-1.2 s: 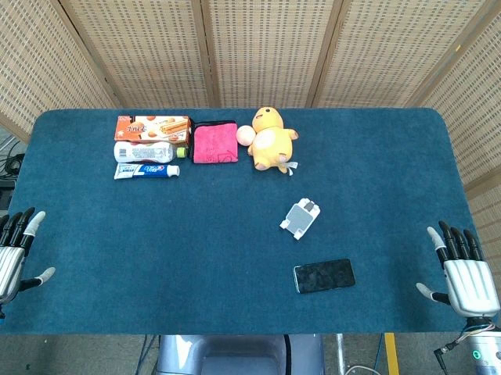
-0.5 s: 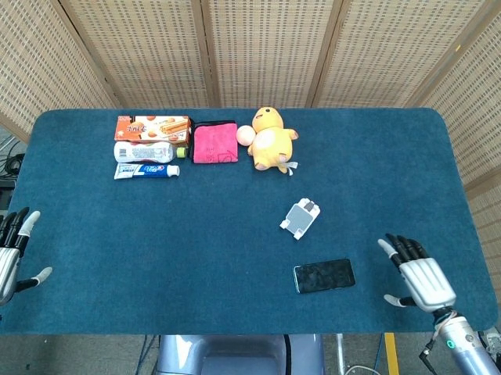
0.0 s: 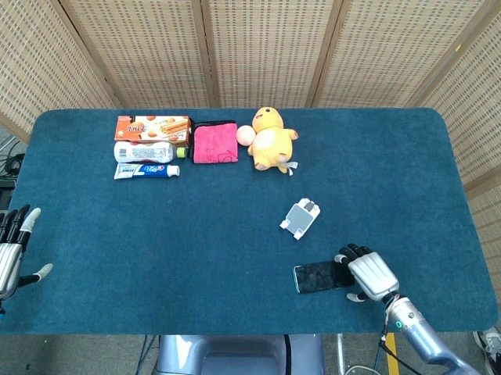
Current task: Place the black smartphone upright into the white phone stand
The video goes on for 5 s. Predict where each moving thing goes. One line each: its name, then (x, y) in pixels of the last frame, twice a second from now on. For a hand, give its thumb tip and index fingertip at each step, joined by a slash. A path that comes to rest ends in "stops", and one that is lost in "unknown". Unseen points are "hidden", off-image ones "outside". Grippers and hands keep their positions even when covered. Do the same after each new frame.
black smartphone: (324, 276) (324, 276) (324, 276) (321, 278) (317, 275) (313, 250) (306, 217) (308, 213) (312, 212) (308, 214) (301, 207)
right robot hand: (348, 296)/(337, 259) (339, 293)/(329, 259) (334, 292)/(323, 258) (331, 294)/(319, 260) (328, 290)/(315, 257) (327, 263)/(308, 234) (316, 230)/(290, 208) (325, 222)/(288, 205) (331, 219)/(293, 201) (326, 220)/(289, 204) (318, 210)/(279, 200)

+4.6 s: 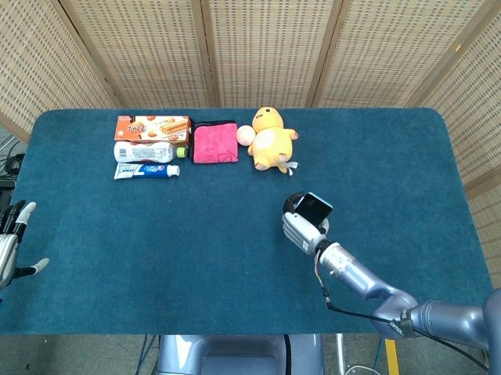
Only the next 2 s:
black smartphone: (308, 214) (299, 205) (305, 217) stops
left robot hand: (48, 259)/(34, 202) (48, 260)/(35, 203) (48, 260)/(35, 203) (47, 261)/(34, 204) (49, 269)/(38, 212)
right robot hand: (326, 220)/(289, 205) (315, 207)/(277, 198) (327, 220)/(281, 198) (332, 215)/(289, 193) (378, 252)/(369, 199)

